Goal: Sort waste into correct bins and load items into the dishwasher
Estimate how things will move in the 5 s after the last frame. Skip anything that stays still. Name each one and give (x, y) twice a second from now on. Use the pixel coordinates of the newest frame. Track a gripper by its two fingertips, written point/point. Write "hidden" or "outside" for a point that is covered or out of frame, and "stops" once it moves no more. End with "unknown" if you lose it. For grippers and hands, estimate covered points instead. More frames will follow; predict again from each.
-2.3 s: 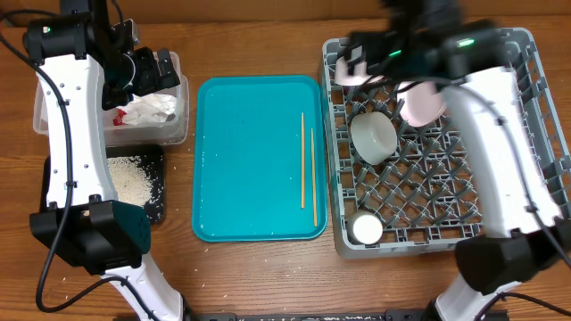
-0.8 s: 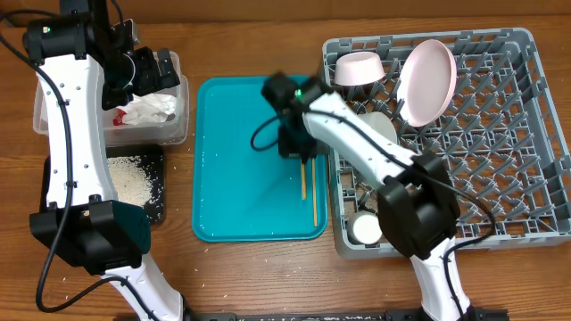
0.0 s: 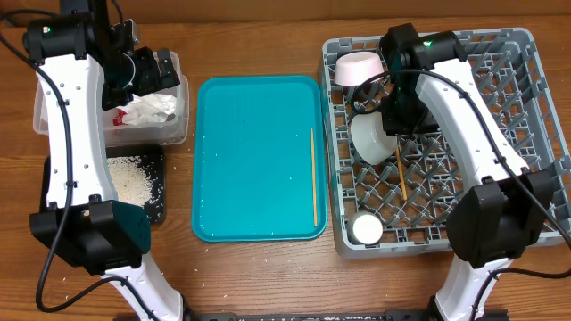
wooden chopstick: (314, 177) (314, 177) (313, 177) (307, 176) (314, 161) (366, 151) (398, 157) stops
robot's right gripper: (398, 135)/(419, 132) (303, 118)/(327, 111) (295, 164)/(317, 158) (302, 170)/(302, 170) (305, 133)/(305, 133) (400, 101)/(401, 101) (390, 99)/(414, 95) (411, 66)/(474, 70) (456, 79)/(527, 86) (441, 86)/(501, 90) (427, 163)/(476, 165)

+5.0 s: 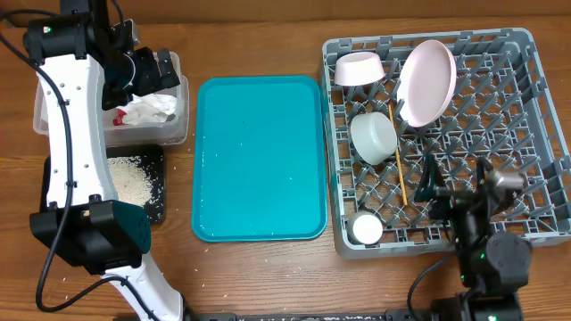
robot's left gripper: (136, 98)/(179, 81) (136, 98)/(179, 81) (136, 98)/(179, 81) (134, 98)/(178, 82) (127, 89)/(172, 74) (119, 59)/(167, 52) (129, 134)/(180, 132) (139, 183)/(188, 180) (150, 189)/(199, 189) stops
robot's right gripper: (428, 158)/(478, 160) (418, 179)/(463, 181) stops

